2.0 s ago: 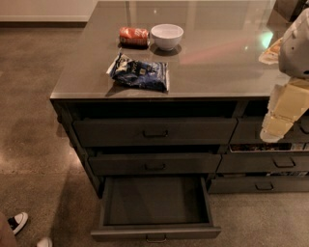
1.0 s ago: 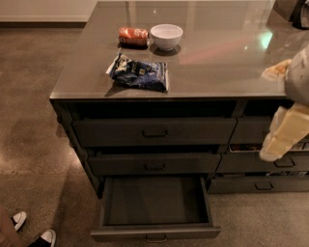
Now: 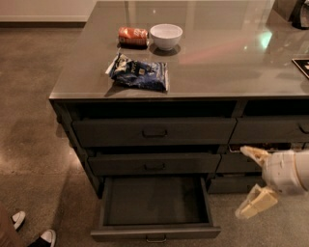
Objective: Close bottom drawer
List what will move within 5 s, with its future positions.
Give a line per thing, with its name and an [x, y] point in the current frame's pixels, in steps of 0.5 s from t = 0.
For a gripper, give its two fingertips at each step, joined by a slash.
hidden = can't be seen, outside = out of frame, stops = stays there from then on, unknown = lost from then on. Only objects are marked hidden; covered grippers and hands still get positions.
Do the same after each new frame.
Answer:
robot gripper: [242, 149]/[239, 215] [228, 178]/[226, 231] [211, 208]/[210, 235] [211, 218]/[211, 224] [211, 219]/[211, 222] [202, 219]/[202, 222] [194, 223]/[194, 226] [187, 232]/[187, 234] [182, 237]/[182, 240] [179, 237]/[180, 240] [178, 235]/[179, 238]

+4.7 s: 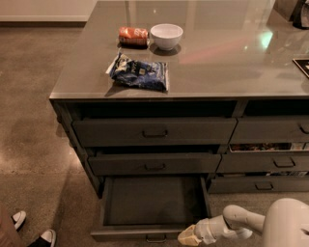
robot gripper: [179, 236]/[179, 239] [178, 234]/[179, 237] [178, 233]/[178, 235] [180, 223]/[178, 239] [182, 214]/[178, 242] [185, 208]/[179, 243] [187, 208]/[182, 242] [187, 212]/[184, 238] [183, 220]/[181, 236] [180, 227]/[179, 236] [176, 234]/[177, 237]

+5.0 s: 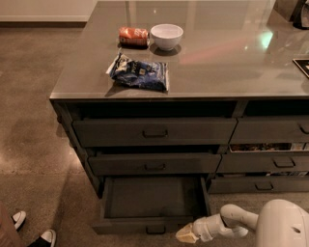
dark gray drawer with metal handle: [155, 205] [155, 200] [155, 196] [154, 193] [154, 193] [154, 193] [154, 193] [154, 192] [154, 191] stops
robot gripper: [176, 234]/[177, 237] [178, 226]/[176, 239] [181, 217]/[175, 241] [181, 211]/[174, 239] [176, 211]/[172, 228] [172, 210]/[171, 218] [170, 207]/[170, 211] [169, 204]/[169, 206] [168, 200]/[168, 203] [170, 197]/[166, 208] [171, 193]/[165, 214]

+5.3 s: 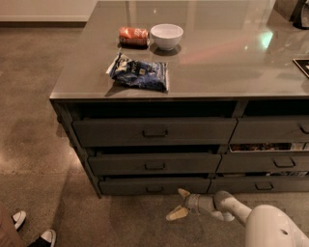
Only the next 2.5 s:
robot gripper: [179, 190]/[168, 219] [181, 190]/[169, 219] [192, 187]/[179, 217] [208, 185]/[192, 215] [225, 183]/[204, 215] [238, 182]/[214, 214]

